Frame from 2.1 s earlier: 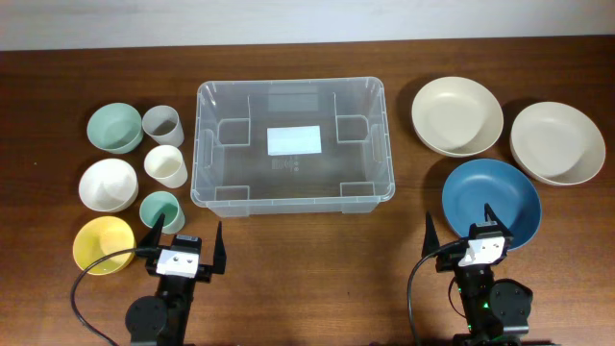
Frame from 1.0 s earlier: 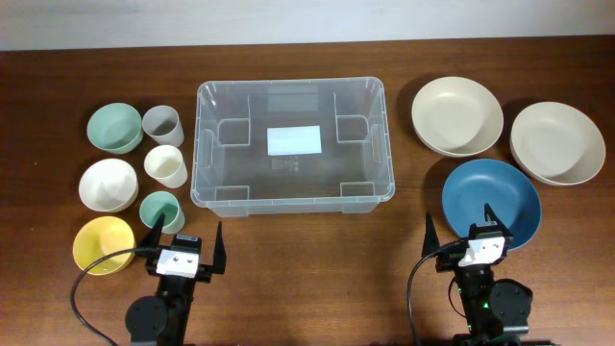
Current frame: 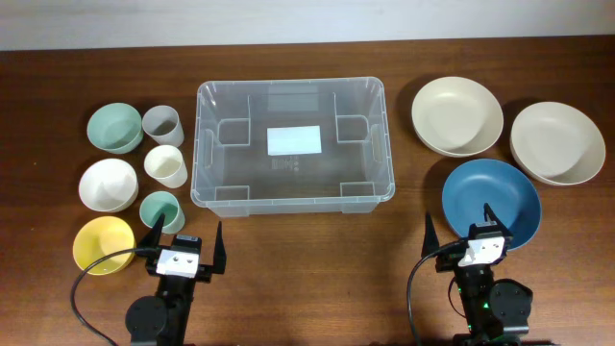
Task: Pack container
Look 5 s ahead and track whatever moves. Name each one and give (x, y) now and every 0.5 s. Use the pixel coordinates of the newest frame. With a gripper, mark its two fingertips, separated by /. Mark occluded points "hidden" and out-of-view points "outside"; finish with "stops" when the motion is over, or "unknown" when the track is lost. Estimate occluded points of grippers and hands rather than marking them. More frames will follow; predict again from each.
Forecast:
robot's right gripper: (428, 213)/(481, 206) (428, 213)/(481, 206) (430, 212)/(483, 205) (463, 182)/(527, 179) (446, 147)/(499, 154) (560, 175)/(589, 222) (536, 206)/(556, 253) (519, 213)/(543, 256) (503, 216)/(526, 256) (510, 231)/(516, 241) (508, 241)/(508, 241)

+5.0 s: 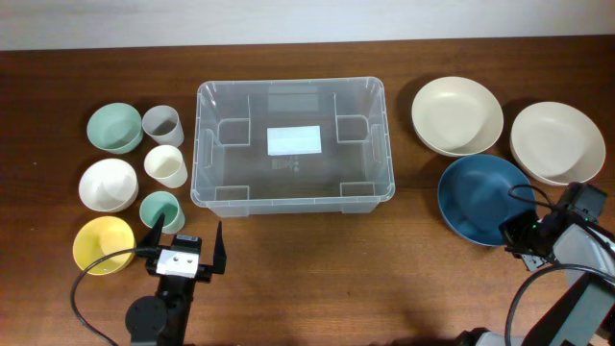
blue bowl: (486, 200) (484, 194) (492, 137) (406, 79) (342, 98) (278, 116) (262, 138) (267, 147) (267, 154) (263, 158) (265, 160)
robot's right gripper: (508, 241)/(508, 241) (505, 240)/(505, 240) (548, 168)/(548, 168) (403, 102)/(403, 102) (318, 99)/(318, 99) (315, 123)/(315, 123) (308, 144)/(308, 144) (311, 156)/(311, 156) (310, 160)/(310, 160) (306, 162)/(306, 162) (304, 163)/(306, 163)

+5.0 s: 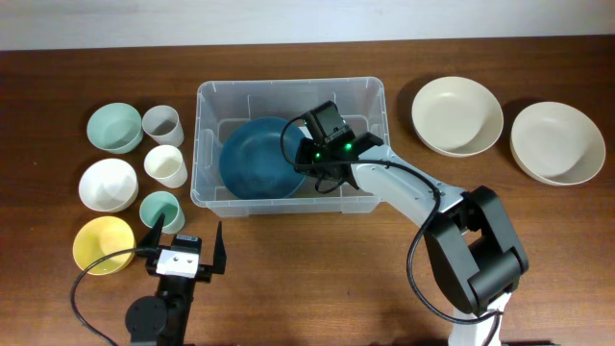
large cream bowl: (557, 143) (557, 143) (557, 143) (557, 143) (557, 143) (557, 143) (557, 143) (557, 143) (557, 143) (563, 147) (572, 154)
large cream bowl: (457, 116) (457, 116) (457, 116) (457, 116) (457, 116) (457, 116) (457, 116) (457, 116) (457, 116) (452, 116) (444, 114)
robot's right gripper: (304, 163)/(306, 163) (300, 164)/(306, 166) (295, 158)/(320, 164) (374, 46)/(416, 61) (551, 101)/(572, 147) (568, 151)/(578, 196) (561, 155)/(573, 197) (557, 155)/(570, 196) (553, 163)/(564, 194) (561, 179)/(562, 181) (593, 192)/(593, 192)

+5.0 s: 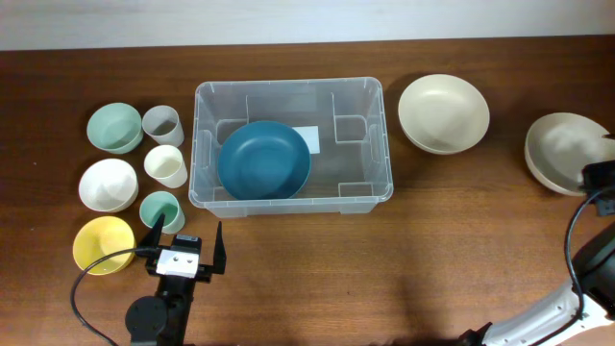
large cream bowl: (572, 154) (575, 54) (326, 86) (260, 148) (261, 153) (262, 158) stops
robot's right gripper: (593, 192)/(593, 192) (592, 91)/(592, 91) (364, 98)/(364, 98) (305, 145)/(305, 145) (304, 151)/(304, 151) (304, 155)/(304, 155) (303, 155)/(304, 155) (302, 153)/(305, 154) (303, 153)/(304, 153) (302, 153)/(304, 154) (295, 153)/(308, 156)

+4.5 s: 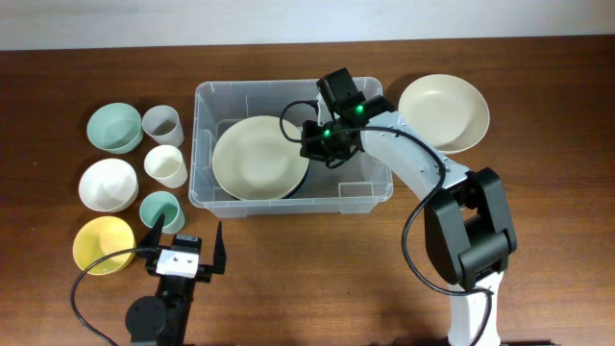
robot's right gripper: (302, 153)/(304, 154) (295, 153)/(308, 156) (297, 146)/(309, 148) (312, 118)/(313, 118) (308, 131)/(308, 131) (305, 138)/(305, 138) (306, 143)/(306, 143) (307, 149)/(307, 149) (306, 148)/(306, 148) (303, 142)/(303, 142) (309, 139)/(309, 139)

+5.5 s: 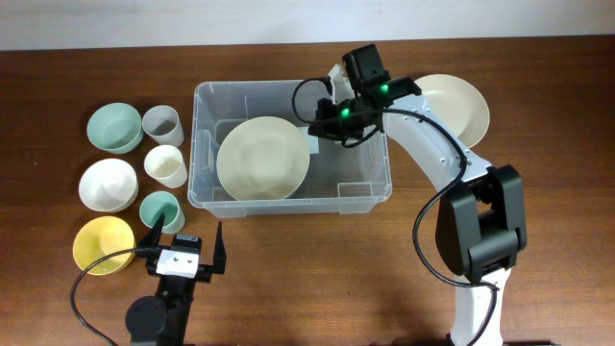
large cream bowl: (444, 114) (444, 114) (444, 114) (444, 114) (444, 114) (444, 114) (444, 114) (444, 114) (444, 114) (430, 119) (428, 106)
robot's right gripper: (309, 132)/(309, 132) (306, 140)/(306, 140) (301, 145)/(301, 145) (303, 150)/(303, 150) (304, 147)/(304, 147) (311, 102)/(312, 102) (484, 47)/(514, 69) (465, 123)/(490, 145) (451, 141)/(471, 160) (460, 144)/(460, 144) (470, 95)/(470, 95)

